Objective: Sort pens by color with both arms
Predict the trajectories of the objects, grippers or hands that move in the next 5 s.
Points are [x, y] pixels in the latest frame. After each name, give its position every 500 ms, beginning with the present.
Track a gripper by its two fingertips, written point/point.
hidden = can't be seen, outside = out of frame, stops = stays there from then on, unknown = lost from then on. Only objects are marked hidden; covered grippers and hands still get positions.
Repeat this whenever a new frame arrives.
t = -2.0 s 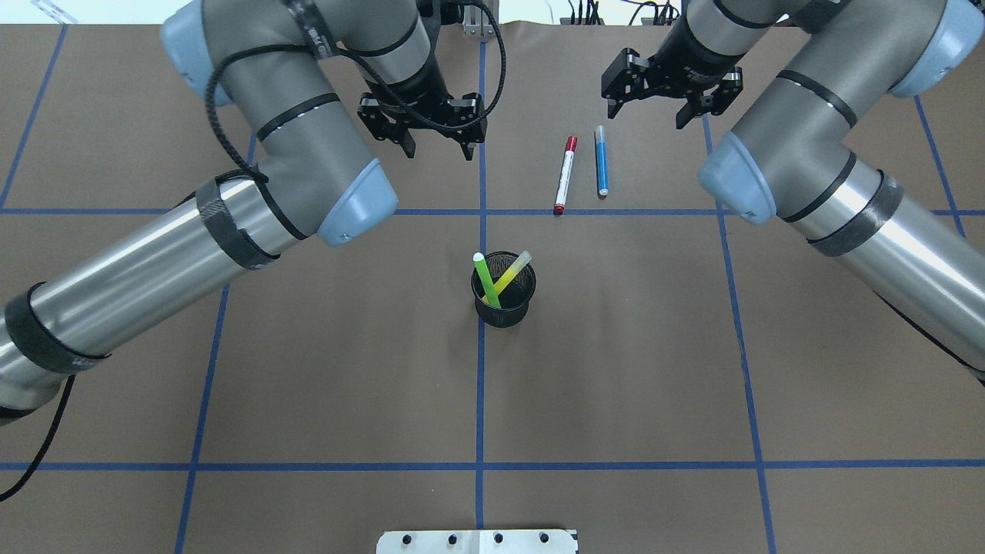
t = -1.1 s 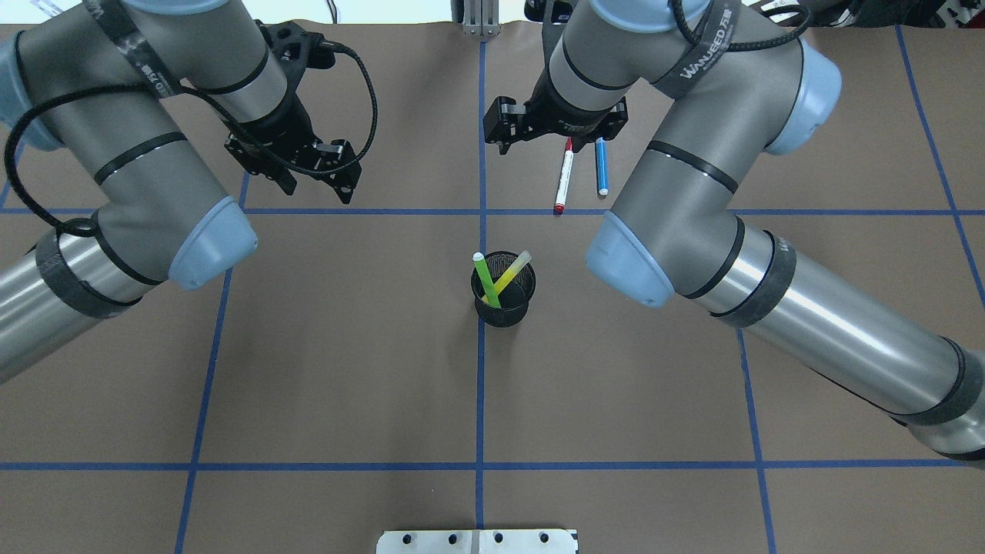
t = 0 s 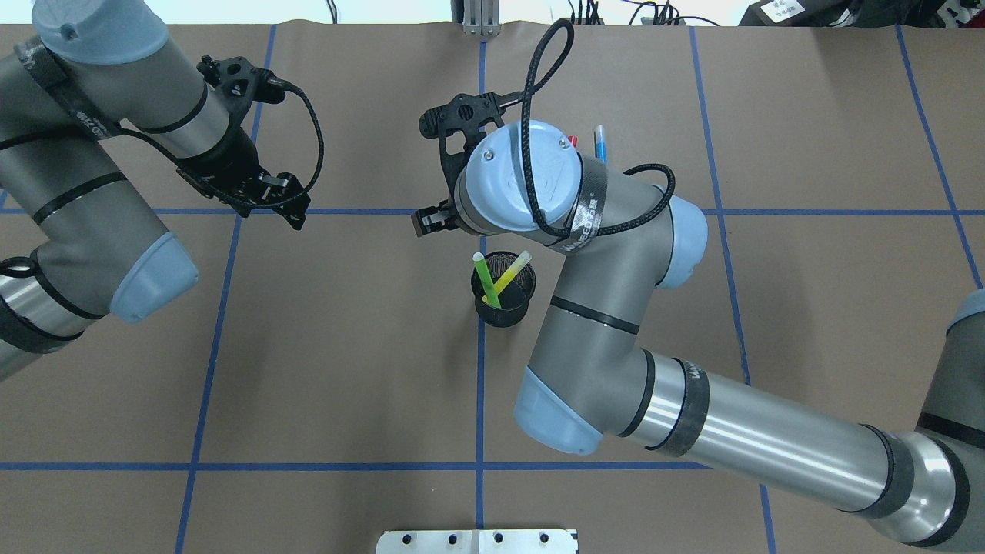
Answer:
robot's right gripper: [438, 220]/[497, 201] [441, 243]/[491, 224] [447, 243]/[490, 227] [452, 244]/[490, 230] [456, 247]/[492, 234] [463, 257]/[498, 245] [461, 265]/[494, 253] [456, 265]/[492, 252] [459, 264]/[489, 253] [464, 263]/[484, 255] [468, 263]/[484, 257]

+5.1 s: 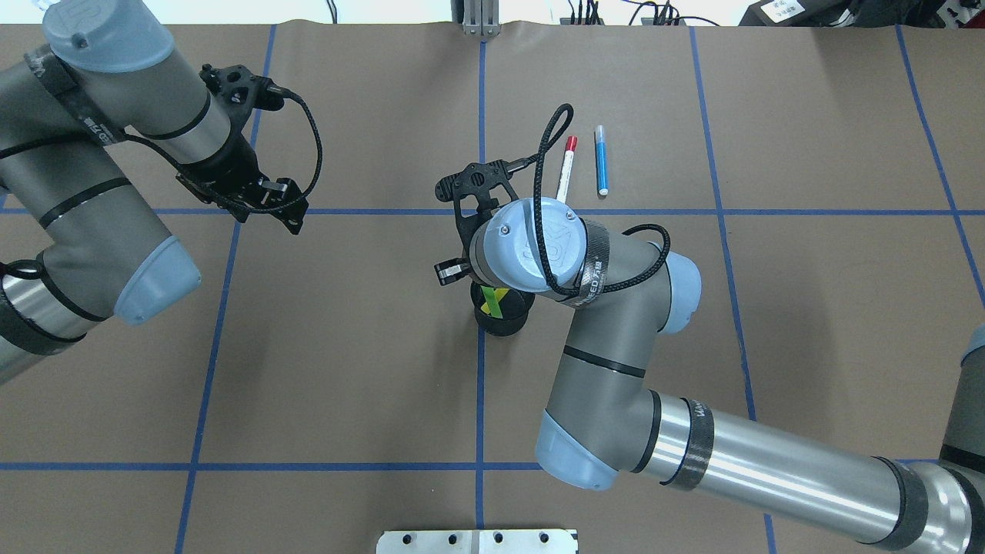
green highlighter pen: [491, 292] [491, 292] [491, 293] [486, 299] [496, 266] [505, 231] [509, 185] [521, 154] [523, 161] [526, 168] [526, 174]
robot's right gripper: [468, 263]/[484, 257] [469, 266]/[485, 260] [470, 267]/[481, 263] [469, 268]/[481, 264] [479, 243]/[491, 240] [491, 194]/[504, 191] [498, 143]/[511, 143] [516, 113]/[529, 114] [523, 118]/[534, 119] [525, 129]/[535, 130] [521, 143]/[532, 143]

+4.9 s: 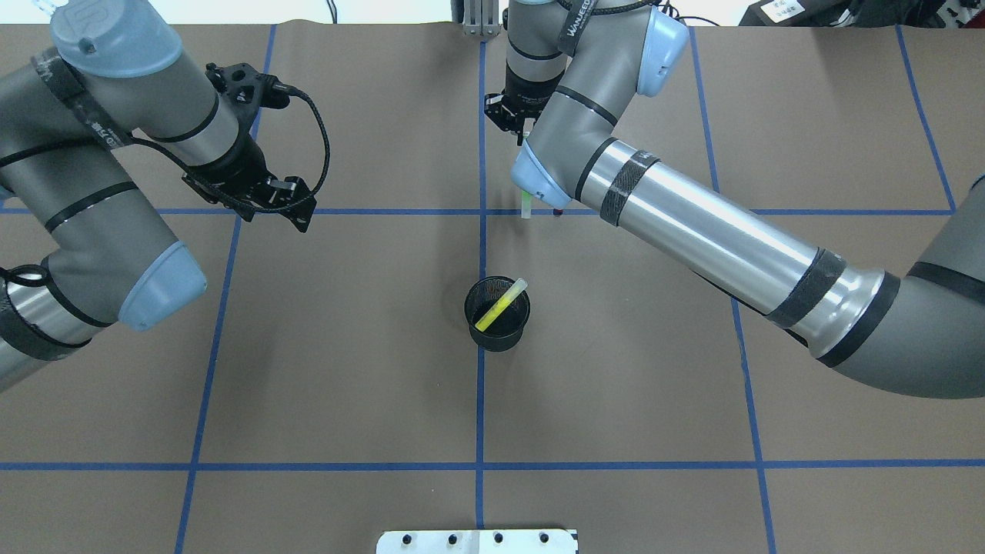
robot's left gripper: [255, 216]/[305, 226] [255, 216]/[305, 226] [261, 218]/[311, 228] [281, 219]/[333, 225] [318, 220]/[373, 217] [356, 211]/[407, 220] [413, 206]/[461, 227] [456, 230]/[504, 257] [471, 245]/[519, 273] [479, 252]/[525, 281] [495, 266]/[537, 294]
robot's right gripper: [522, 141]/[532, 142] [520, 141]/[534, 141] [517, 139]/[544, 139] [554, 130]/[590, 128] [629, 122]/[673, 118] [698, 104]/[749, 104] [716, 98]/[769, 100] [734, 93]/[793, 96] [813, 81]/[877, 80] [861, 80]/[926, 79] [879, 78]/[944, 79]

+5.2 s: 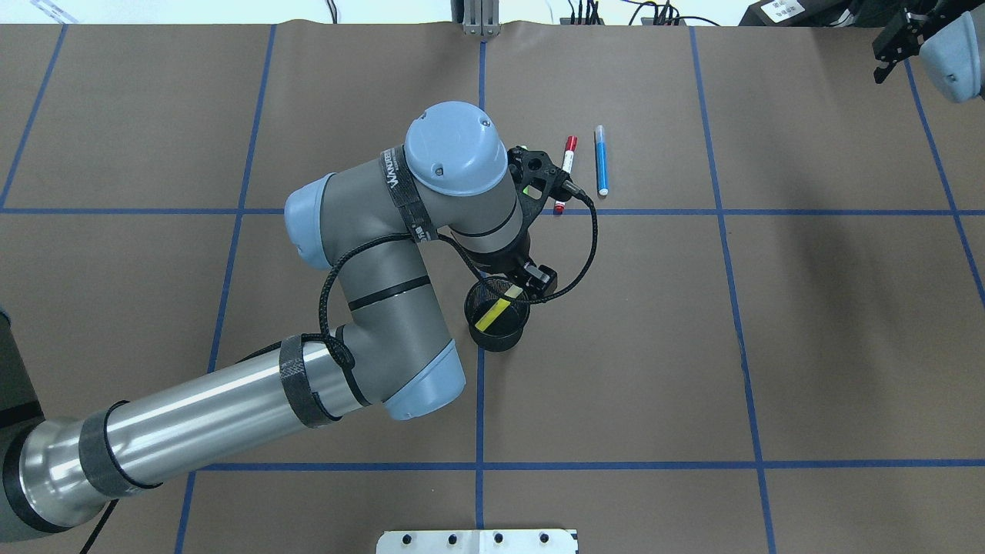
robot's left gripper: [496, 268]/[536, 294] [497, 266]/[532, 290] [495, 263]/[529, 286] [492, 259]/[525, 283] [491, 258]/[525, 282] [495, 267]/[529, 291] [496, 271]/[529, 295] [499, 273]/[526, 293] [501, 276]/[521, 290] [502, 279]/[516, 289] [504, 281]/[512, 287]

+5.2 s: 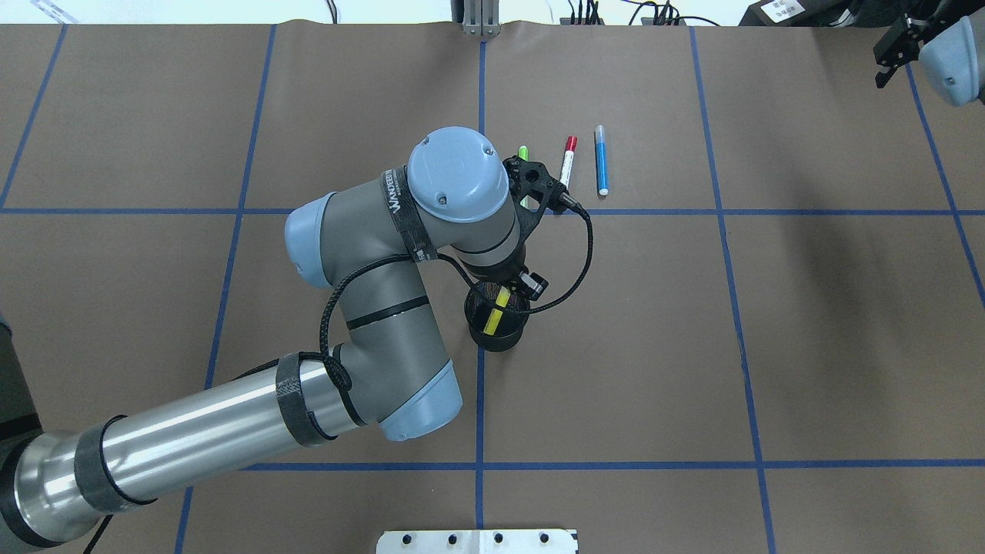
yellow highlighter pen: [499, 305] [503, 299] [506, 261] [490, 184] [471, 171] [467, 169] [491, 186] [493, 186] [494, 187] [494, 191] [501, 195]
robot's left gripper: [505, 280]/[514, 286] [510, 279]/[519, 285] [514, 231]/[524, 236] [492, 145]/[503, 149] [459, 116]/[470, 119] [465, 137]/[475, 138] [484, 160]/[494, 159] [485, 158]/[494, 158] [487, 161]/[497, 160] [484, 161]/[501, 161] [475, 143]/[502, 142]

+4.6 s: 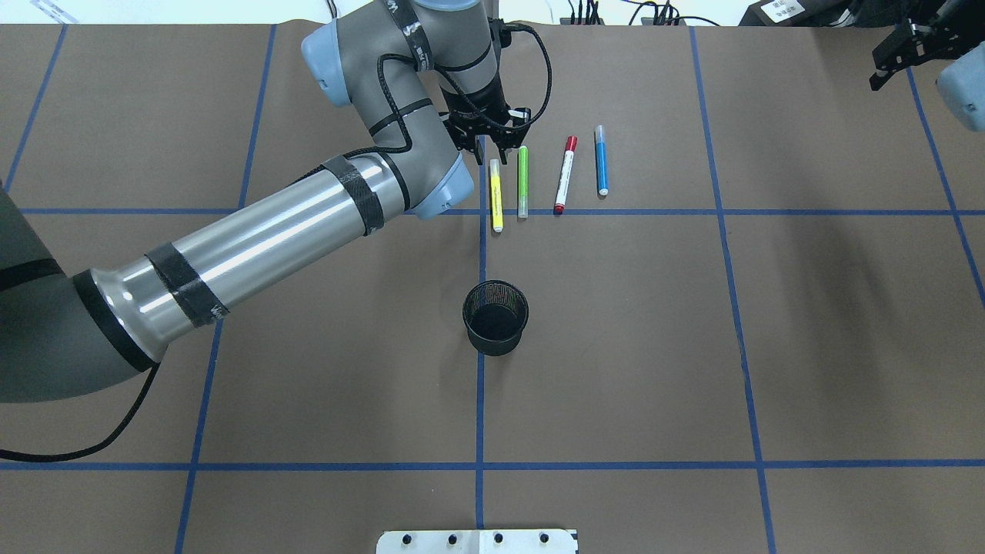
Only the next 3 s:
robot's left gripper: [483, 161]/[504, 160] [456, 130]/[491, 128] [300, 95]/[353, 87] [114, 104]/[168, 97] outside outside outside
robot's right gripper: [875, 86]/[937, 88] [874, 88]/[936, 90] [878, 97]/[936, 98] [904, 100]/[961, 103] [955, 115]/outside outside outside

